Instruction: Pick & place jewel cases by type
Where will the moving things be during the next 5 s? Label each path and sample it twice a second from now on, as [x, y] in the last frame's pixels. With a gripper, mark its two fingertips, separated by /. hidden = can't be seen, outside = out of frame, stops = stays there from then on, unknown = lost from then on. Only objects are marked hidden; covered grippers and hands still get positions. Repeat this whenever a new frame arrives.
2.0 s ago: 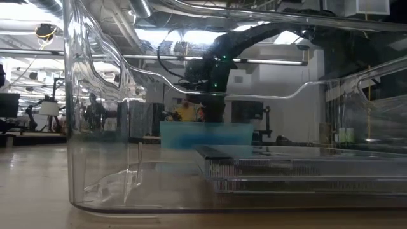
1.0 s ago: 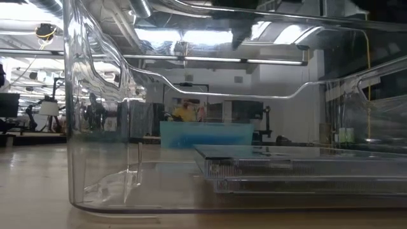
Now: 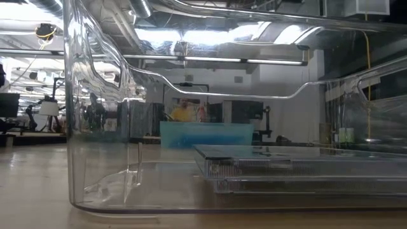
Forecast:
clear plastic bin: [245, 116] [245, 116] [239, 115] [233, 115] [228, 114] stops
clear jewel case: [305, 162] [305, 162] [300, 162] [295, 161] [289, 161] stops
clear jewel case: [308, 182] [308, 182] [304, 181] [300, 181] [296, 180] stops
robot's left gripper: outside outside outside outside outside outside outside [187, 4]/outside [186, 31]/[191, 25] [182, 38]/[187, 32] [183, 43]/[188, 37]
robot's right gripper: outside outside outside outside outside [338, 158]/[338, 158] [304, 99]/[304, 99] [367, 138]/[367, 138] [357, 150]/[357, 150] [364, 142]/[364, 142] [369, 168]/[369, 168]

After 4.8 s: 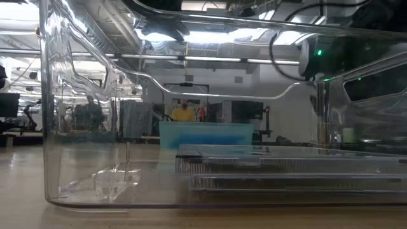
robot's left gripper: [183, 42]/[188, 37] [174, 66]/[179, 61] [173, 93]/[180, 85] [164, 101]/[172, 92] [137, 117]/[148, 110] [130, 142]/[147, 129] [137, 157]/[158, 141] [163, 163]/[182, 145] [169, 159]/[186, 141] [169, 148]/[184, 133] [166, 150]/[183, 134]
robot's right gripper: [365, 158]/[365, 158] [358, 165]/[358, 165] [314, 163]/[314, 163] [272, 164]/[272, 164] [243, 161]/[243, 162] [242, 160]/[242, 160] [235, 156]/[235, 156] [235, 155]/[235, 155] [237, 158]/[237, 158] [241, 159]/[242, 160] [241, 159]/[241, 159]

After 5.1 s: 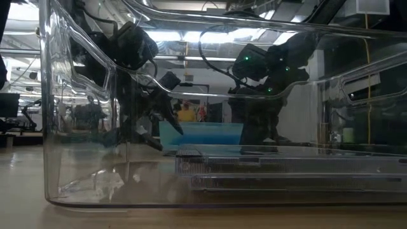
clear jewel case: [203, 153] [203, 153] [202, 153] [202, 153] [198, 151] [197, 140] [201, 128] [202, 123] [197, 126] [197, 120] [194, 83]
robot's left gripper: [168, 148]/[184, 133] [177, 117]/[190, 100] [172, 122]/[185, 105] [148, 146]/[166, 133] [158, 156]/[175, 142] [171, 118]/[184, 102] [184, 101]/[196, 83] [191, 114]/[204, 98] [184, 121]/[193, 111] [189, 115]/[190, 114] [192, 87]/[193, 86]
robot's right gripper: [241, 159]/[241, 159] [241, 159]/[241, 160] [239, 158]/[239, 158] [238, 161]/[238, 161] [238, 163]/[238, 163] [235, 162]/[236, 162] [234, 161]/[234, 161] [235, 162]/[235, 162] [235, 162]/[235, 162] [235, 159]/[235, 159] [240, 103]/[240, 104]

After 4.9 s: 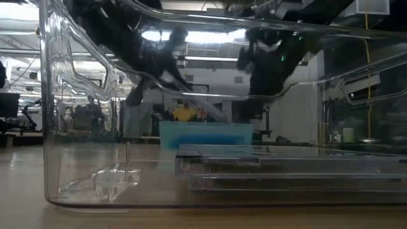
clear jewel case: [196, 103] [188, 5] hidden hidden hidden hidden hidden hidden hidden hidden hidden
robot's left gripper: [191, 98]/[192, 97] [188, 25]/[188, 24] outside outside outside outside outside outside outside outside outside
robot's right gripper: [241, 120]/[241, 120] [239, 48]/[239, 48] [242, 12]/[242, 13] outside outside outside outside outside outside outside outside

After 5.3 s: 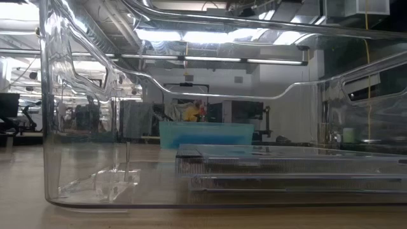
clear jewel case: hidden hidden hidden hidden [226, 2] [237, 2] [240, 2] [244, 2] [249, 2] [253, 7] [267, 74]
robot's right gripper: outside outside outside outside outside outside outside outside outside outside [280, 42]/[279, 46]

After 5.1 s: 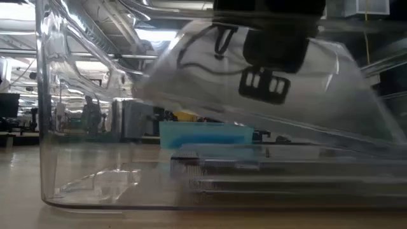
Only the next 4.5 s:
clear plastic bin: [226, 114] [245, 114] [250, 114] stops
clear jewel case: [270, 90] [305, 100] [305, 111] [299, 126] [300, 147] stops
clear jewel case: [287, 162] [312, 167] [318, 169] stops
clear jewel case: [294, 181] [310, 185] [314, 186] stops
robot's left gripper: outside outside outside outside outside outside outside [102, 12]/[102, 12] [110, 53]/[110, 53] [109, 58]/[109, 58]
robot's right gripper: [278, 58]/[277, 62] [310, 86]/[306, 96] [293, 36]/[288, 45] [310, 56]/[295, 76] [281, 40]/[274, 49] outside [310, 3]/[310, 3] [306, 13]/[307, 14] [301, 13]/[302, 13] [293, 17]/[293, 17]

